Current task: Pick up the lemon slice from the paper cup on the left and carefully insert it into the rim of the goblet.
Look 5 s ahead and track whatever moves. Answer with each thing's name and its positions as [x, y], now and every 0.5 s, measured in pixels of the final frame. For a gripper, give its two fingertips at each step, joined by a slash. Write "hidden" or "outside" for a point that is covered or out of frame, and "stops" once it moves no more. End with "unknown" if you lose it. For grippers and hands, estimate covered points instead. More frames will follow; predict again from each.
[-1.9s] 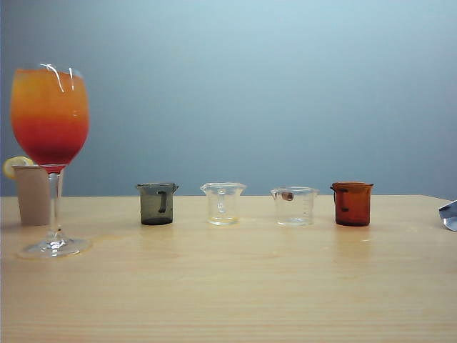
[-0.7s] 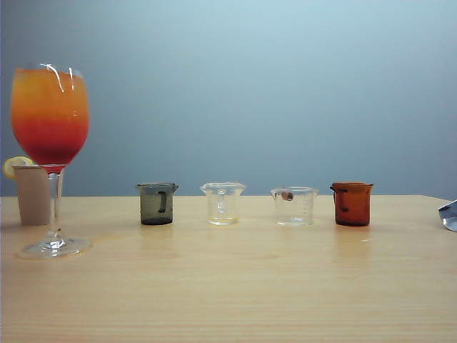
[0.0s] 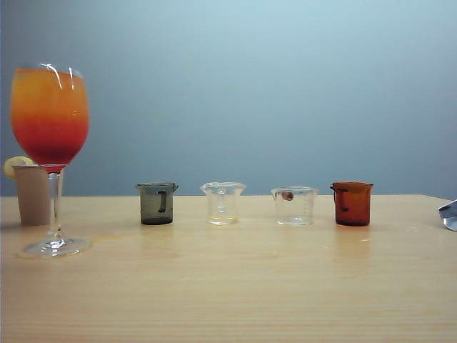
lemon slice: [19, 169] [19, 169] [19, 169] [19, 169] [19, 169] [19, 169] [19, 169] [17, 168] [21, 159] hidden [34, 11]
robot's left gripper: outside outside outside outside outside outside/[14, 158] outside/[20, 160] [8, 159]/[15, 159] [15, 153]/[16, 153] [23, 100]/[24, 99] [32, 23]/[33, 21]
robot's right gripper: outside outside outside outside outside [138, 2]/[138, 2] [138, 2]/[138, 2] [138, 2]/[138, 2] [140, 3]/[140, 3] outside outside

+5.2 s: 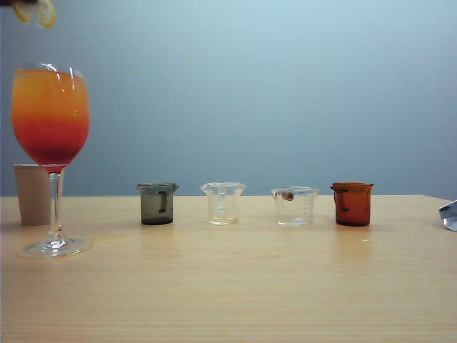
lemon slice: [34, 11] [25, 4] [21, 28] [30, 47] [31, 49] [31, 54] [28, 56] [26, 55] [25, 51] [22, 46] [20, 36]
robot's left gripper: outside outside [18, 16]/[18, 13] [28, 35]/[29, 33] [29, 37]/[29, 35] [29, 43]/[29, 41] [29, 40]/[29, 38] [24, 44]/[24, 42] [23, 39]/[23, 37] [19, 34]/[20, 32] [18, 24]/[19, 22]

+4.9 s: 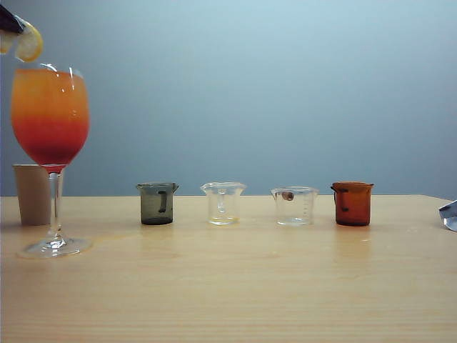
lemon slice: [19, 40] [24, 28] [24, 28] [27, 30] [37, 40] [41, 41] [29, 23] [27, 22] [24, 36] [24, 57] [23, 67]
robot's left gripper: [17, 27]/[17, 25] [23, 15]/[24, 13] [23, 15]/[24, 12] [24, 14]/[24, 12] [29, 15]/[30, 13] [42, 28]/[43, 26] [23, 10]/[25, 7] [26, 7]/[27, 5] [22, 25]/[23, 23] [23, 47]/[24, 45] [22, 57]/[23, 54]

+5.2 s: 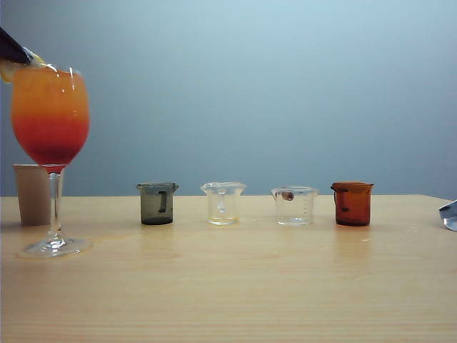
robot's left gripper: [22, 59]/[23, 57] [25, 55]/[25, 53] [24, 58]/[27, 48] [24, 53]/[29, 40] [22, 14]/[23, 12] outside outside stops
robot's right gripper: outside outside outside outside outside outside outside outside [328, 15]/[328, 15] [373, 58]/[373, 58] [378, 101]/[378, 101]

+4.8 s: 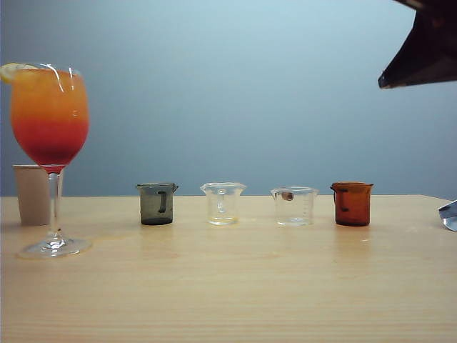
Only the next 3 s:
robot's right gripper: [374, 81]/[374, 81] [395, 138]/[395, 138] [396, 174]/[396, 174] [399, 179]/[399, 179] [424, 93]/[424, 93] outside outside

